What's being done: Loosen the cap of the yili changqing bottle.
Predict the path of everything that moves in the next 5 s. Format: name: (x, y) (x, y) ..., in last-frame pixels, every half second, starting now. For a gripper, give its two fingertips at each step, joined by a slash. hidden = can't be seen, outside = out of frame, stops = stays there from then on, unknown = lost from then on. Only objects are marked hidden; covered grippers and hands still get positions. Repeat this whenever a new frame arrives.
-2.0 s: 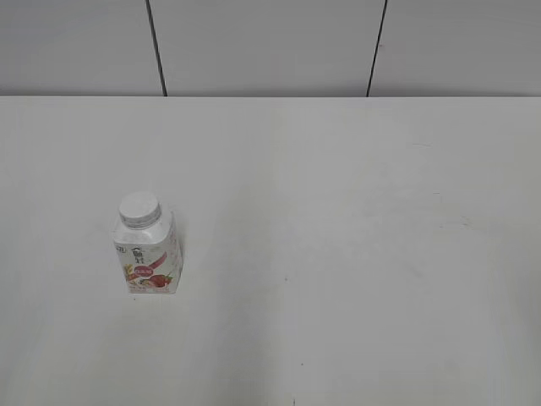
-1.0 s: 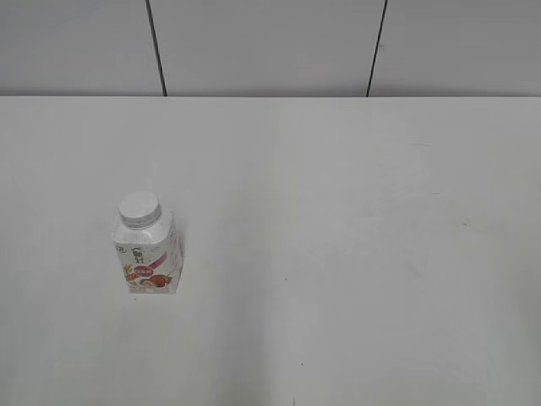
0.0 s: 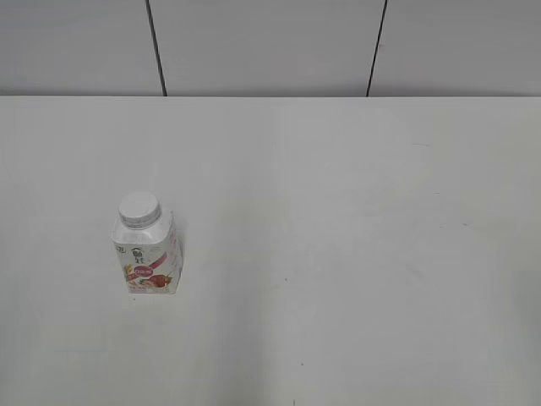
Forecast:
robot's left gripper: outside outside outside outside outside outside (25, 159)/(53, 168) (77, 201)/(89, 227) (109, 207)/(121, 240) (122, 217)/(132, 244) (150, 239)/(160, 270)

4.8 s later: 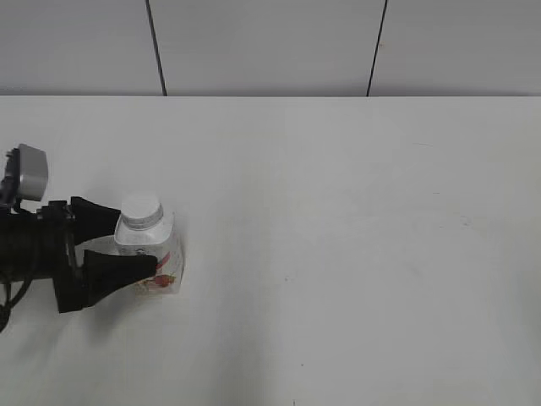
white yogurt bottle with strawberry label: (150, 251) (157, 254) (160, 256) stops
white bottle cap: (142, 211) (147, 211) (149, 210) (151, 215) stops
robot's left gripper: (144, 232)/(153, 262) (149, 242)/(158, 271) (150, 247)/(157, 268) (151, 247)/(156, 271) stops
robot's right gripper: outside outside outside outside outside (397, 152)/(411, 115) (248, 169)/(263, 131) (165, 195)/(203, 172) (137, 186)/(180, 171) (134, 209)/(175, 191) (123, 225)/(171, 202)

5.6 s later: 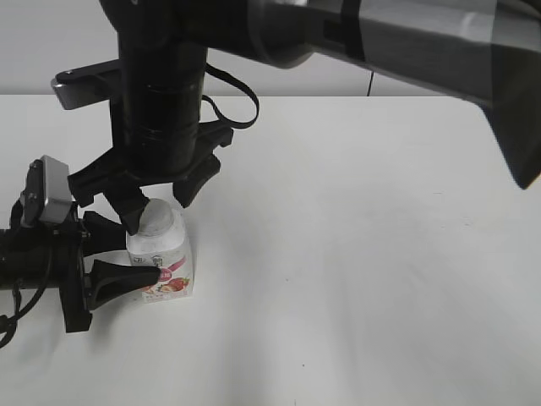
robot's right gripper: (133, 228)/(179, 204) (127, 222)/(173, 199) (127, 225)/(167, 204) (131, 222)/(165, 204) (126, 226)/(167, 203) (129, 227)/(169, 204) (135, 228)/(167, 209) (143, 237)/(149, 207) (148, 236)/(147, 206) (149, 235)/(147, 205) (132, 222)/(135, 182)

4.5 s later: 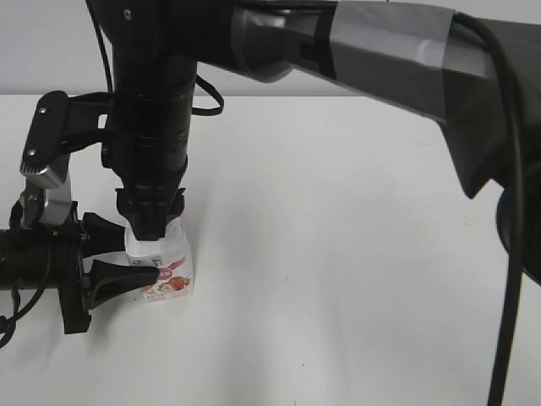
robot's right gripper: (149, 235)/(147, 205) (132, 221)/(135, 180) (116, 198)/(165, 176) (119, 214)/(168, 193) (125, 222)/(173, 201) (131, 220)/(166, 205) (142, 229)/(150, 199) (132, 240)/(149, 195) (111, 210)/(160, 181) (120, 196)/(175, 181) (121, 222)/(174, 206)

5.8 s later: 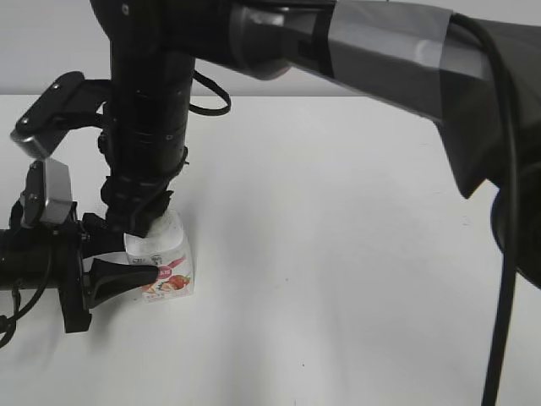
white bottle cap: (150, 216) (150, 215) (150, 215) (150, 215) (150, 215) (150, 215) (149, 214) (152, 197) (175, 156) (253, 92) (361, 81)
robot's right gripper: (138, 233)/(149, 204) (127, 248)/(143, 202) (126, 238)/(153, 199) (116, 209)/(169, 187) (124, 220)/(171, 200) (132, 217)/(166, 202) (133, 228)/(149, 200) (126, 216)/(138, 187) (155, 167)/(175, 141) (242, 91)/(268, 77) (354, 83)/(381, 75)

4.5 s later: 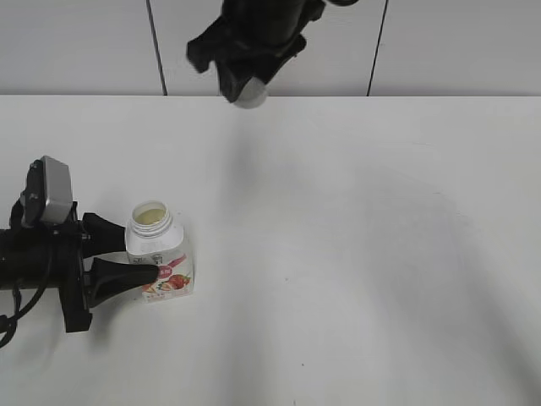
white bottle cap: (249, 92) (357, 78) (436, 141) (426, 210) (409, 239) (406, 242) stops
robot's left gripper: (151, 249)/(155, 272) (151, 249)/(155, 272) (151, 249)/(155, 272) (151, 249)/(155, 273) (151, 249)/(155, 273) (151, 250)/(155, 273) (136, 254)/(143, 288) (64, 211)/(77, 241) outside/(24, 147) outside outside
robot's right gripper: (237, 94)/(264, 80) (349, 81)/(377, 73) (427, 146)/(456, 139) (403, 218)/(430, 214) (401, 232)/(428, 229) (396, 243)/(436, 239) (397, 248)/(438, 244) (395, 236)/(435, 232) (388, 160)/(429, 155) (396, 151)/(437, 144) (402, 149)/(444, 141)

